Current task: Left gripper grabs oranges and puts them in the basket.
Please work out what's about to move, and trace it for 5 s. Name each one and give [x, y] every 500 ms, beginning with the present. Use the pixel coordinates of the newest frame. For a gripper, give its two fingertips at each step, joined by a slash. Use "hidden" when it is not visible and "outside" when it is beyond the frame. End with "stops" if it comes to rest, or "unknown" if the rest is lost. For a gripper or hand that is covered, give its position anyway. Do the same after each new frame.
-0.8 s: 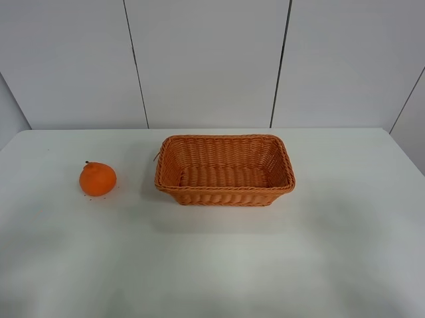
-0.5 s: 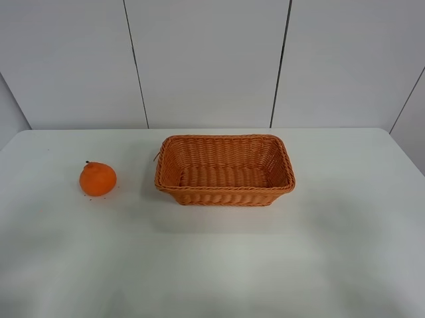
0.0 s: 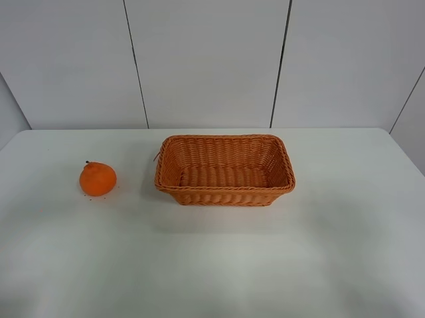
orange: [98, 179] [98, 179] [98, 179] [98, 179] [99, 182] [91, 172] [97, 138] [150, 128] [207, 154] [215, 171] [213, 170]
black robot gripper: outside [1, 147]/[48, 144] [47, 144]/[83, 141] [69, 163]/[101, 160] [76, 182]/[106, 179] [76, 170]/[94, 173] [83, 133]/[98, 139] [137, 122]/[151, 128] [197, 148]/[210, 155] [189, 155]/[207, 162] [153, 137]/[179, 141]

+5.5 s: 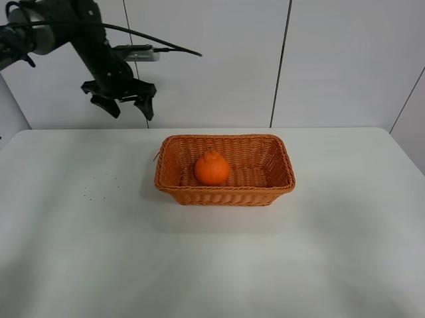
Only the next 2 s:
black robot gripper: [116, 118]/[150, 120] [77, 116]/[111, 114] [50, 114]/[89, 110] [3, 137]/[52, 133] outside

